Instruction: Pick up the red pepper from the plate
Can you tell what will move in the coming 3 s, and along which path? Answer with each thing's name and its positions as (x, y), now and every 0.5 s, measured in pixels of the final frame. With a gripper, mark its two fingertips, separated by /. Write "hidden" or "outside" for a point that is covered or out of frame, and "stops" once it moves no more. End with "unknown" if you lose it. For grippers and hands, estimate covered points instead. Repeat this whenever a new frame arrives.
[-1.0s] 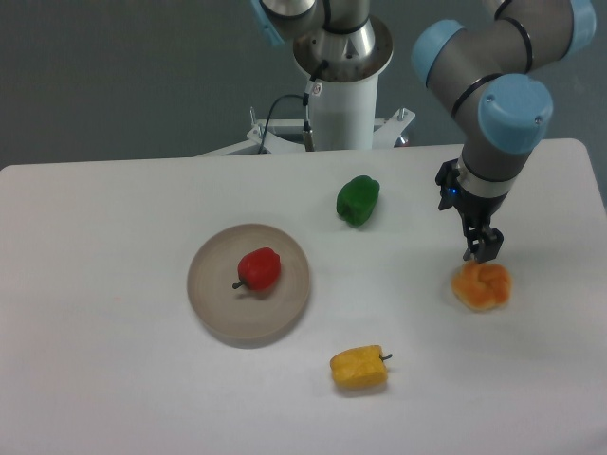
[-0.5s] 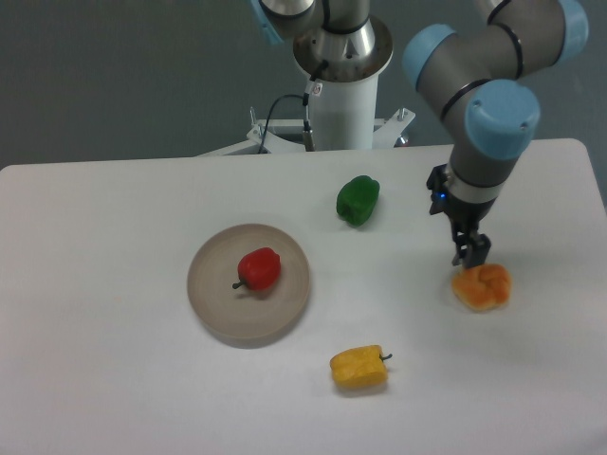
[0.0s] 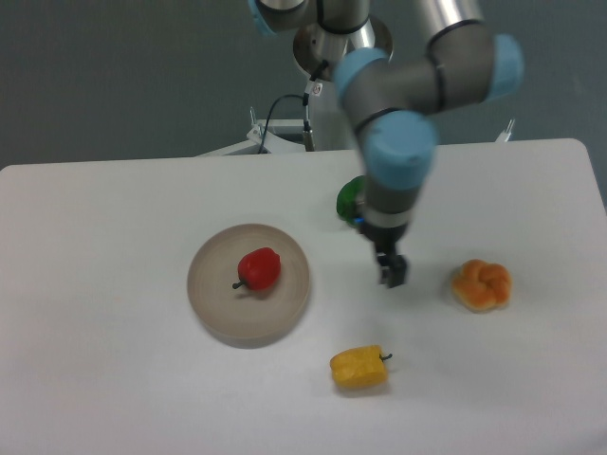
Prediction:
red pepper: (259, 269) (259, 269) (262, 269) (269, 268) (316, 262) (401, 246) (452, 228)
robot gripper: (382, 278)/(395, 285) (276, 256)/(298, 276) (250, 260)/(284, 286) (257, 264)/(288, 289) (305, 258)/(340, 281) (393, 246)/(429, 270) (447, 231)/(481, 257)

